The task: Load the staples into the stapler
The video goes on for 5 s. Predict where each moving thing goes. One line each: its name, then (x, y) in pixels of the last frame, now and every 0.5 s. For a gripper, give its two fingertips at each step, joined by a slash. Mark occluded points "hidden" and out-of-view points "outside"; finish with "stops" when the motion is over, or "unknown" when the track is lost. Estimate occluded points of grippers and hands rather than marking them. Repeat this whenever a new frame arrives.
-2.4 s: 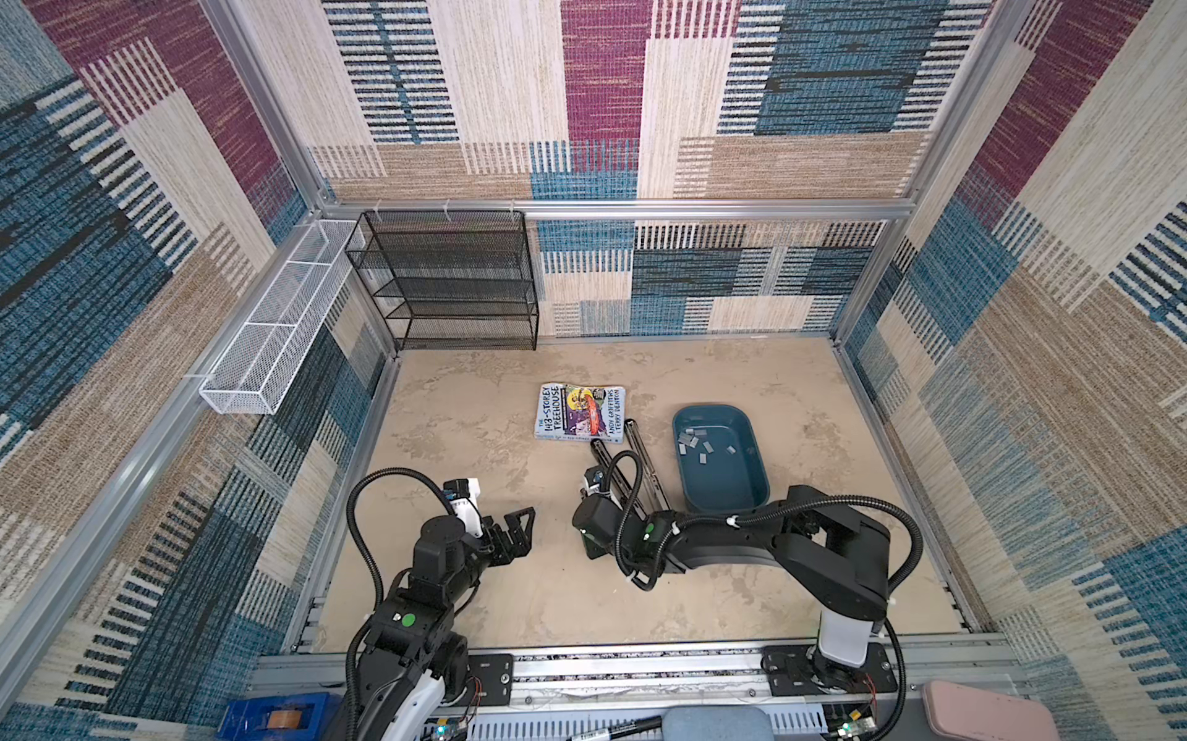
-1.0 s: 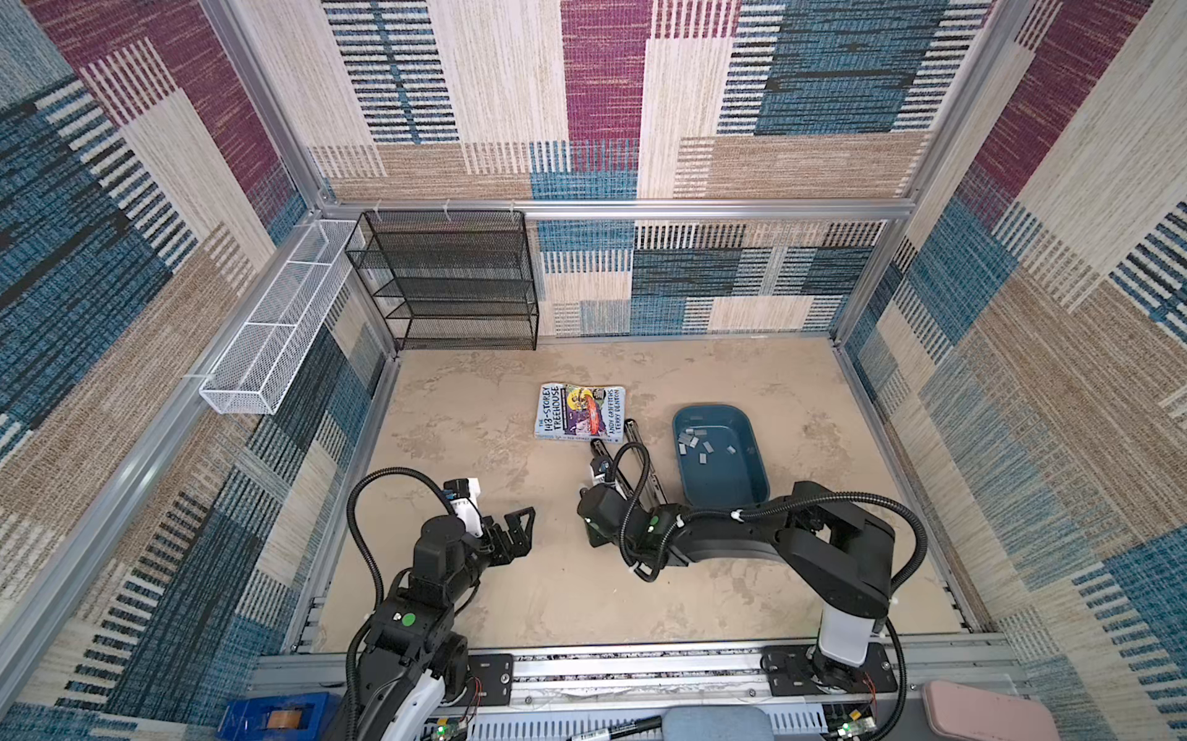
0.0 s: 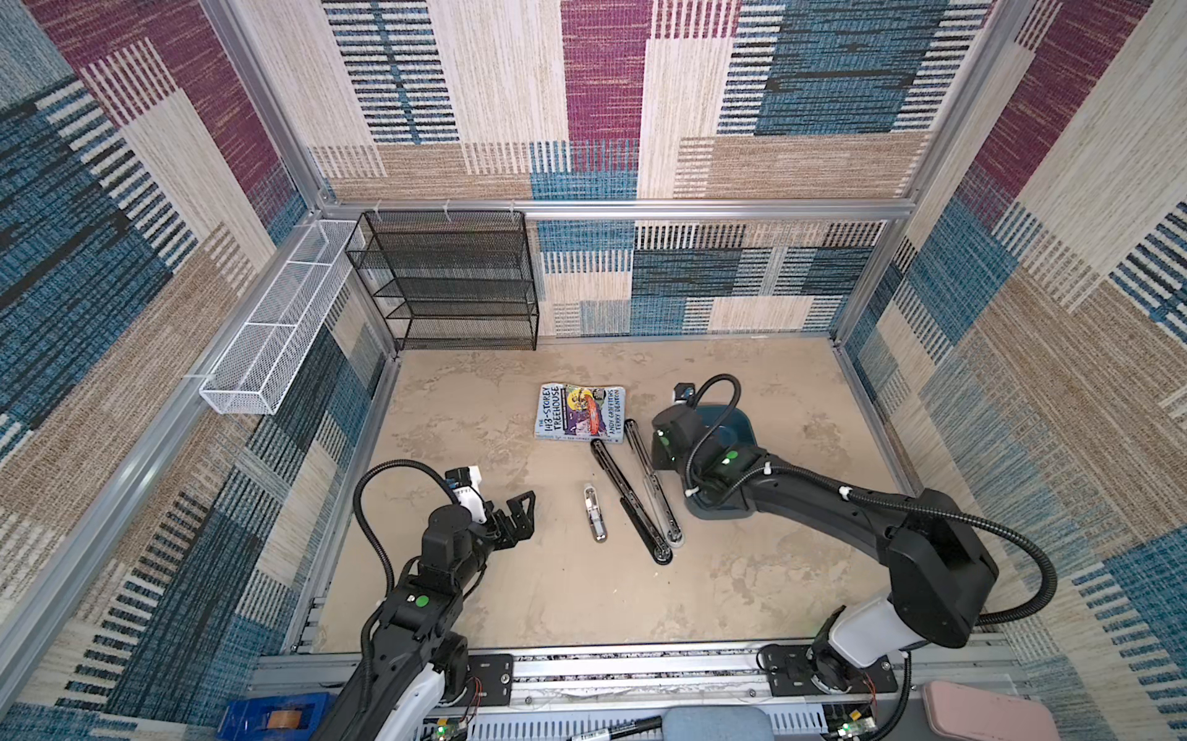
robot's left gripper: (492, 504)/(533, 495) (503, 453)/(547, 453) (498, 450)/(543, 448) (496, 451)/(541, 449) (496, 451)/(540, 449) (492, 454)/(531, 447) (510, 457)/(550, 458) stops
robot's right gripper: (659, 436)/(674, 437) (707, 434)/(720, 435) (704, 441)/(716, 441) (705, 441)/(711, 440) (710, 436)/(716, 436) (719, 428)/(725, 428) (690, 446)/(695, 445) (639, 480)/(644, 478) (646, 503)/(651, 501) (647, 525)/(652, 524) (653, 529)/(658, 527)

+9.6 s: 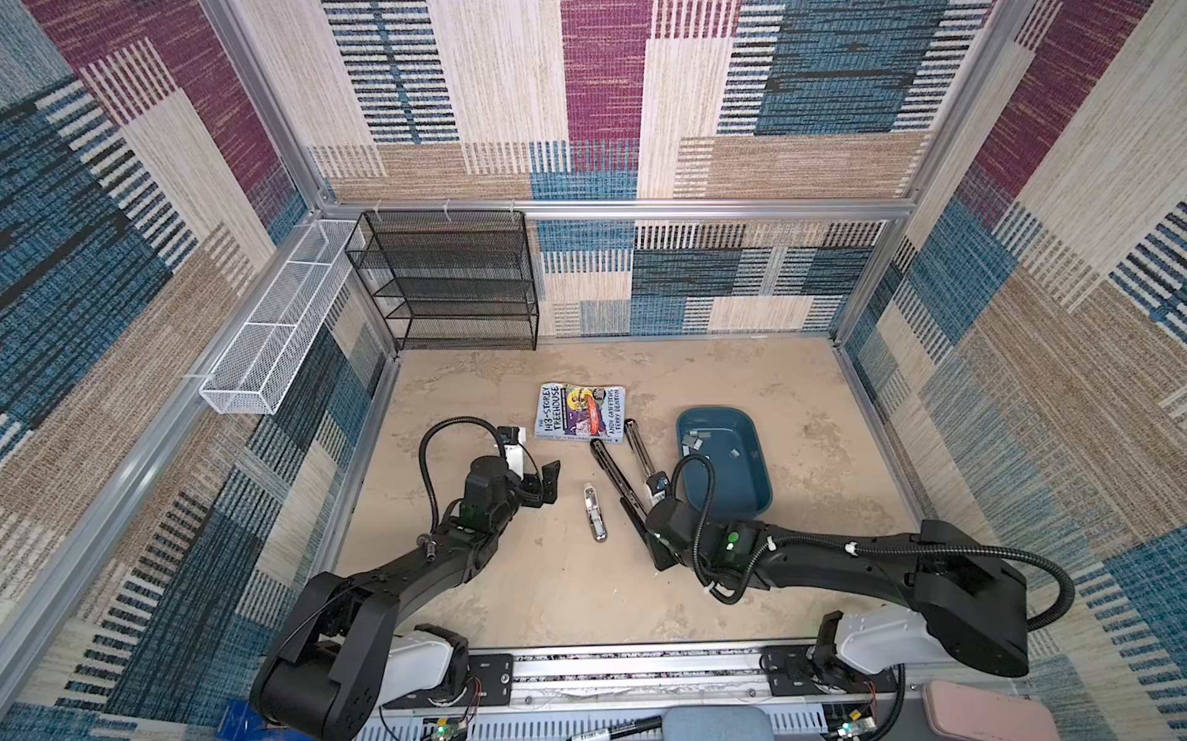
robot's right gripper: (653, 530)/(658, 528) (653, 530)/(658, 528) (652, 533)/(657, 530) (656, 539)/(661, 536) (651, 543)/(665, 536) (667, 483)/(686, 479) (708, 443)/(724, 444) (702, 452)/(716, 452) (702, 456)/(712, 457) (704, 456)/(710, 456) (686, 447)/(692, 446)

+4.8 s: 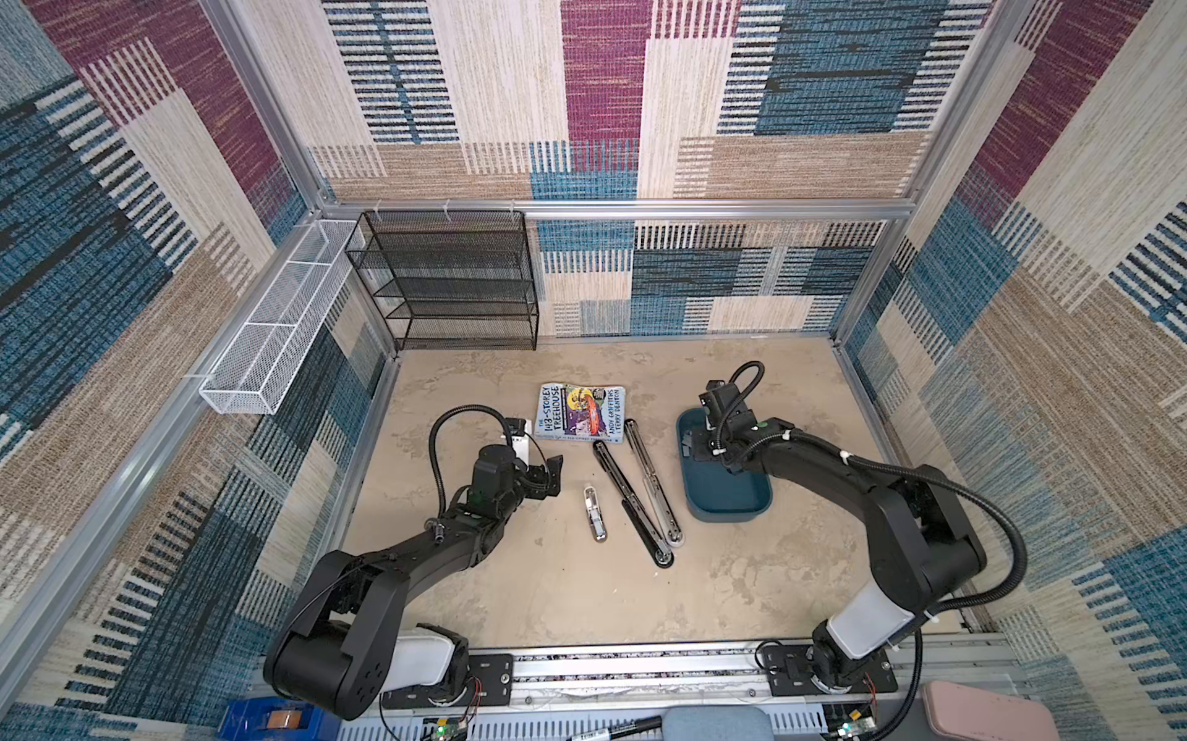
robot's left gripper: (520, 454)/(561, 459) (524, 462)/(564, 469) (526, 462)/(566, 469) (526, 462)/(566, 469) (526, 462)/(566, 469) (526, 462)/(566, 469) (526, 462)/(566, 469) (526, 462)/(566, 469) (526, 462)/(566, 469) (530, 464)/(569, 472) (545, 477)/(578, 490)
robot's right gripper: (702, 441)/(708, 441) (672, 473)/(677, 471) (665, 496)/(670, 494) (666, 511)/(672, 510) (668, 515)/(673, 514) (668, 516)/(673, 514) (667, 517)/(672, 515) (666, 522)/(673, 520) (667, 529)/(678, 525) (661, 505)/(677, 499) (607, 524)/(623, 514)

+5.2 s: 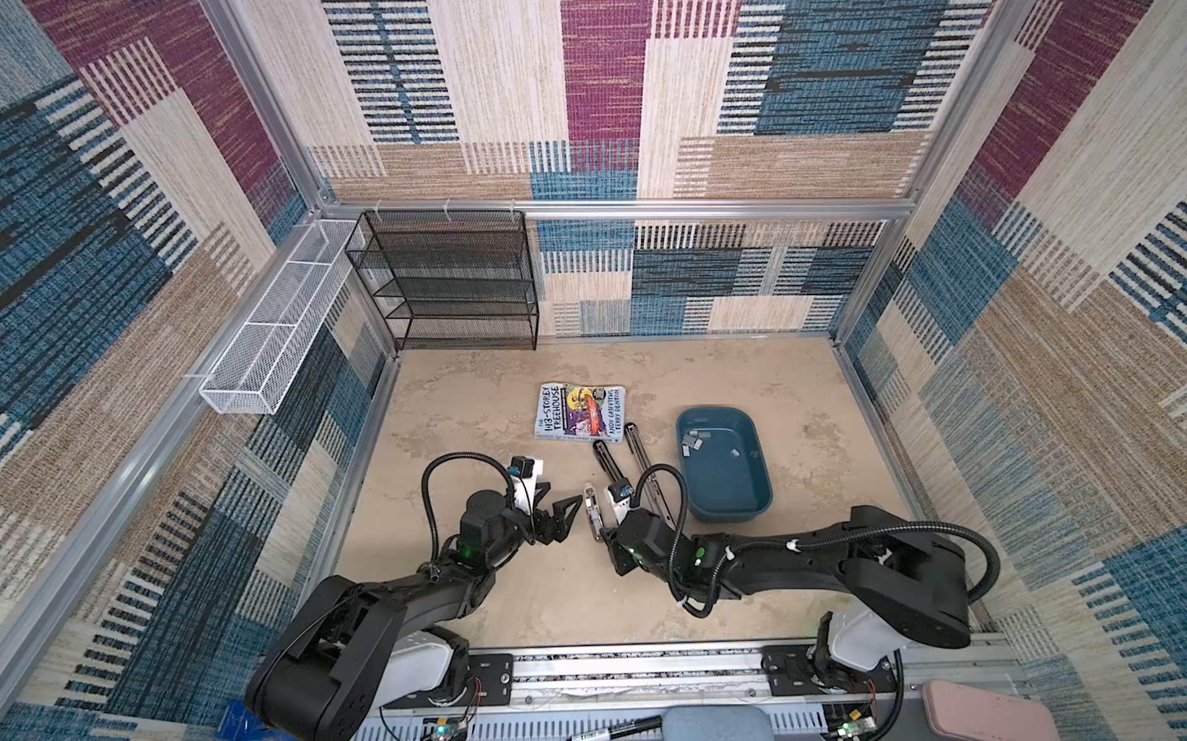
robot's left gripper: (549, 486)/(581, 499) (556, 482)/(586, 499) (564, 488)/(592, 505) (562, 487)/(590, 495) (578, 492)/(601, 498) (598, 505)/(616, 515) (593, 505)/(611, 513) (574, 503)/(592, 508) (581, 511)/(599, 517) stops

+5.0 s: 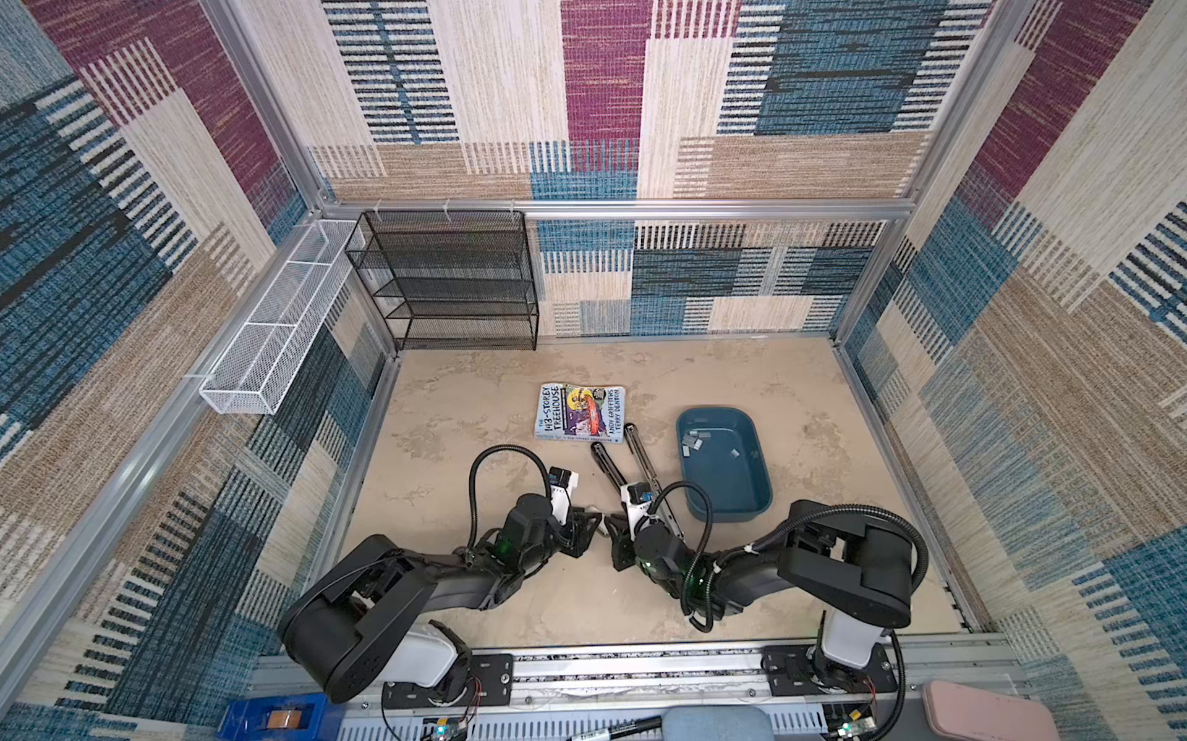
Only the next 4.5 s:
robot's left gripper: (584, 512)/(601, 517) (572, 484)/(596, 491) (575, 469)/(610, 476) (581, 475)/(617, 480) (588, 477)/(623, 482) (584, 475)/(619, 473) (594, 467)/(624, 460) (604, 458)/(629, 450) (608, 459)/(630, 448) (593, 478)/(618, 459)
robot's right gripper: (606, 522)/(612, 520) (594, 509)/(614, 501) (645, 535)/(671, 526) (645, 550)/(667, 542) (644, 551)/(661, 544) (647, 552)/(655, 548) (644, 555)/(652, 552) (645, 551)/(652, 549) (646, 553)/(654, 550) (645, 562)/(652, 559)

